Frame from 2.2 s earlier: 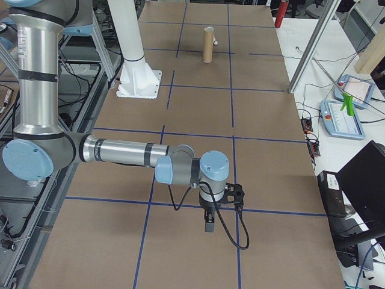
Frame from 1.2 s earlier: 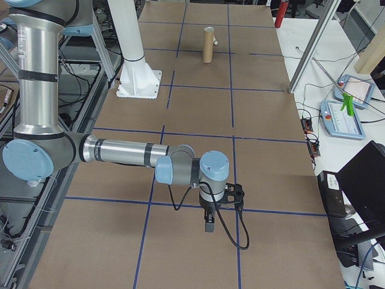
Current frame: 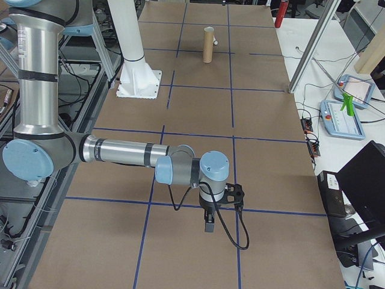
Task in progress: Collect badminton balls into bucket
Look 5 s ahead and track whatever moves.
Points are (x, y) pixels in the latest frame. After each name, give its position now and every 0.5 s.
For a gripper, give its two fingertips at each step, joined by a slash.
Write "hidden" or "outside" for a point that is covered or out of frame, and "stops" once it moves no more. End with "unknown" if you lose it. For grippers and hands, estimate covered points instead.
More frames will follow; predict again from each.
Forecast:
white badminton shuttlecock: (215, 40) (215, 40) (215, 40) (215, 40) (215, 40) (215, 40) (214, 40) (213, 40) (212, 37) (210, 30) (209, 22)
right gripper: outside outside outside (211, 28)/(216, 26) (211, 31)/(216, 30) (212, 35)/(216, 34) (211, 36)/(215, 35) (211, 37)/(214, 36) (211, 35)/(213, 33) (210, 27)/(211, 26) (208, 20)/(210, 19)

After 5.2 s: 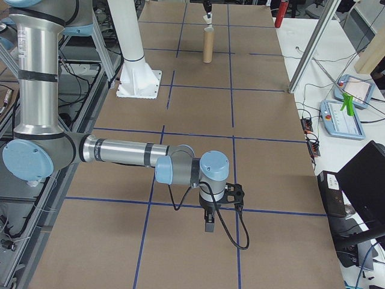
white badminton shuttlecock: (208, 20) (212, 18) (214, 16) (211, 19) (208, 21) (209, 24) (209, 27) (209, 30) stops
right gripper: (208, 18)/(210, 17) (212, 16)/(213, 15) (215, 14)/(216, 13) (212, 18)/(213, 16) (209, 21)/(210, 20) (210, 23)/(210, 21) (211, 25)/(211, 23) (212, 26)/(212, 24) outside outside outside

